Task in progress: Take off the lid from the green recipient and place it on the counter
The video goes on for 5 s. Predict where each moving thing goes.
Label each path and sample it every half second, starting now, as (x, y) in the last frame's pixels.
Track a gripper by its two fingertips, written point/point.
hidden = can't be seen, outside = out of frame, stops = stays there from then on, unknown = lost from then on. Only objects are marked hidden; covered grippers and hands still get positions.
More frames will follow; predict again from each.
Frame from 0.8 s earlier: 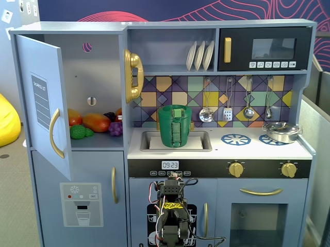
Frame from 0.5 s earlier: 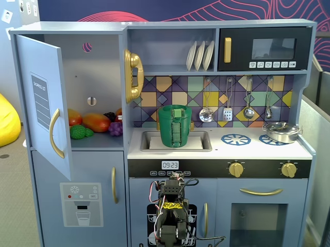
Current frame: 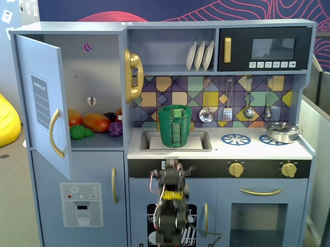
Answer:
green round lid: (175, 111) (175, 111) (175, 111) (175, 111) (175, 111) (188, 102) (218, 110) (238, 127) (238, 142) stops
black robot gripper: (171, 178)/(178, 178) (171, 153)/(181, 153) (170, 128)/(184, 128) (170, 112)/(186, 112) (171, 112)/(183, 112) (182, 103)/(192, 103) (209, 110)/(219, 111) (228, 126)/(238, 128) (227, 137)/(238, 139) (223, 129)/(236, 132) (180, 152)/(191, 155)

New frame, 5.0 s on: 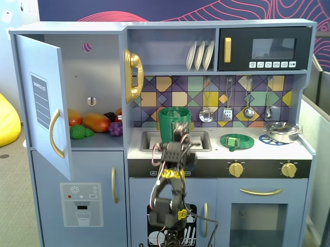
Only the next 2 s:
black robot gripper: (180, 152)/(191, 155) (171, 183)/(177, 183) (171, 186)/(176, 186) stops

